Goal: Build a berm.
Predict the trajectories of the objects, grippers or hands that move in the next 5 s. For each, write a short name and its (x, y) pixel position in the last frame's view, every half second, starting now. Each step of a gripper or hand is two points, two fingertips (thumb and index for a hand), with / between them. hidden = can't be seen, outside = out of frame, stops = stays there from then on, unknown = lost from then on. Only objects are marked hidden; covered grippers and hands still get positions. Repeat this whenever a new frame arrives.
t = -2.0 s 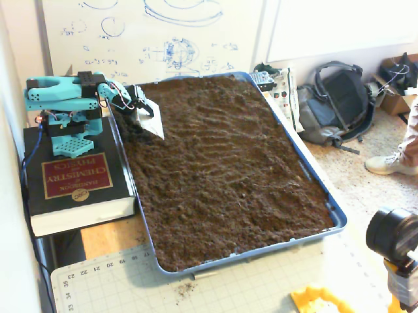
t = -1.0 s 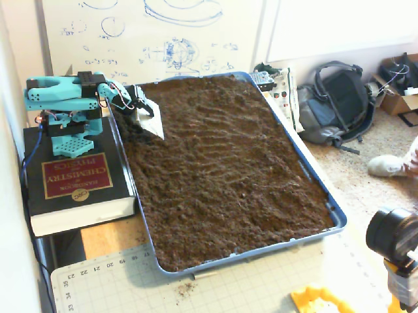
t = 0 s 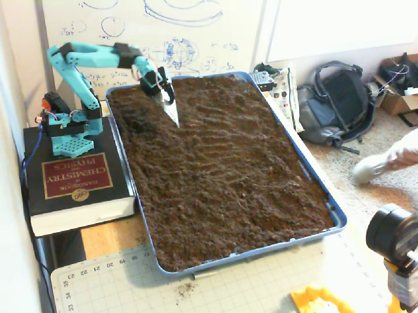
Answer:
metal scoop blade: (168, 107) (148, 93) (146, 112) (150, 121) (157, 119) (149, 114) (133, 115) (144, 120) (171, 108) (157, 103) (133, 132)
robot gripper: (167, 105)/(172, 102) (148, 91)/(153, 89) (146, 108)/(151, 106) (150, 119)/(155, 116) (156, 116)/(161, 114) (148, 111)/(154, 108) (133, 112)/(139, 110) (144, 117)/(149, 114) (170, 105)/(175, 102) (155, 100)/(161, 97) (133, 127)/(138, 125)
hand on the left: outside outside (368, 84)/(364, 85) (358, 79)/(355, 80) (363, 82)/(359, 83) (366, 84)/(362, 85) stops

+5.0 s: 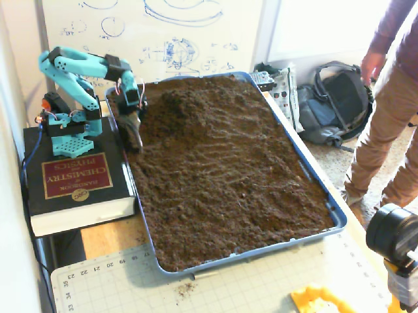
metal scoop blade: (133, 132) (149, 145) (164, 145) (179, 137) (164, 128) (144, 138) (159, 137) (183, 133) (183, 124) (158, 122) (163, 118)
robot gripper: (133, 127)/(138, 125) (149, 140)/(155, 138) (164, 141)/(169, 138) (176, 133)/(182, 131) (162, 124)/(166, 121) (143, 134)/(148, 131) (158, 133)/(164, 130) (181, 129)/(187, 126) (181, 120)/(186, 117) (157, 119)/(162, 116) (161, 114)/(167, 112)
hand on the left: (368, 83)/(364, 85) (374, 86)/(370, 87) (377, 85)/(373, 87) (376, 84)/(372, 85) (372, 82)/(369, 84) (372, 82)/(368, 83) (372, 82)/(369, 83) (373, 82)/(369, 83) (367, 79)/(363, 80) (336, 71)/(331, 72) (306, 60)/(300, 60)

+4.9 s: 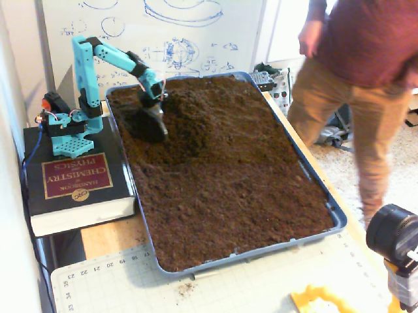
metal scoop blade: (157, 120) (179, 112) (168, 104) (143, 112) (144, 124) (148, 124) (160, 116) (173, 102) (153, 114) (138, 130) (148, 152)
robot gripper: (155, 116)/(161, 113) (178, 109)/(183, 106) (167, 101)/(172, 98) (143, 108)/(148, 106) (144, 120)/(149, 118) (148, 121)/(153, 118) (159, 113)/(164, 110) (171, 99)/(176, 95) (150, 110)/(155, 106) (136, 126)/(141, 123) (148, 148)/(153, 145)
hand on the left: (311, 56)/(306, 57) (292, 69)/(286, 71) (282, 78)/(276, 79) (283, 82)/(276, 82) (283, 82)/(276, 82) (283, 83)/(277, 82) (284, 83)/(277, 83) stops
hand on the right: (394, 85)/(405, 93) (358, 93)/(368, 101) (338, 100)/(349, 107) (338, 104)/(350, 111) (338, 105)/(350, 112) (339, 105)/(351, 112) (340, 105)/(352, 112) stops

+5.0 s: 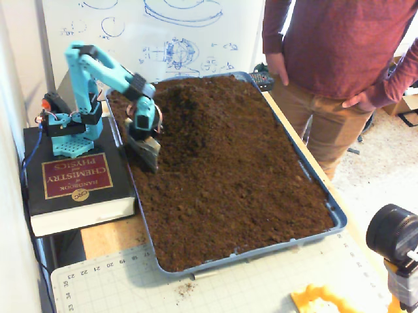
metal scoop blade: (147, 152) (161, 158) (186, 148) (191, 130) (163, 117) (142, 113) (145, 109) (156, 103) (168, 101) (180, 98) (170, 98)
robot gripper: (147, 147)/(152, 145) (161, 154)/(166, 151) (186, 143)/(191, 140) (189, 126)/(195, 123) (162, 113)/(168, 110) (141, 110)/(147, 107) (145, 106)/(150, 103) (155, 100)/(160, 98) (168, 98)/(173, 96) (179, 95)/(185, 93) (169, 95)/(174, 92)

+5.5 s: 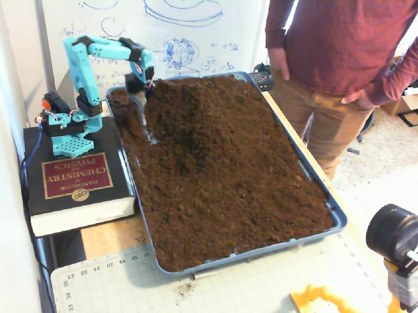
metal scoop blade: (140, 109) (155, 117) (160, 119) (164, 111) (172, 99) (179, 86) (216, 78) (232, 113) (221, 114) (217, 107) (212, 100)
robot gripper: (140, 105)/(145, 102) (155, 114)/(160, 112) (160, 115)/(165, 113) (164, 108)/(169, 105) (169, 95)/(174, 92) (175, 82)/(180, 78) (211, 75)/(216, 70) (228, 110)/(233, 107) (219, 112)/(225, 109) (215, 105)/(220, 102) (210, 98)/(215, 95)

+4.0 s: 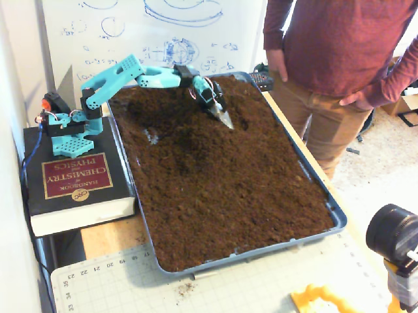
metal scoop blade: (221, 114) (217, 107) (212, 100) (208, 93) (192, 90) (228, 100) (249, 120) (240, 140) (224, 136) (212, 128) (216, 105)
robot gripper: (219, 112)/(225, 109) (215, 105)/(220, 102) (210, 98)/(215, 95) (205, 91)/(210, 87) (191, 88)/(197, 85) (226, 97)/(230, 93) (245, 116)/(250, 113) (237, 136)/(243, 134) (223, 133)/(228, 130) (212, 124)/(217, 122) (215, 102)/(220, 99)

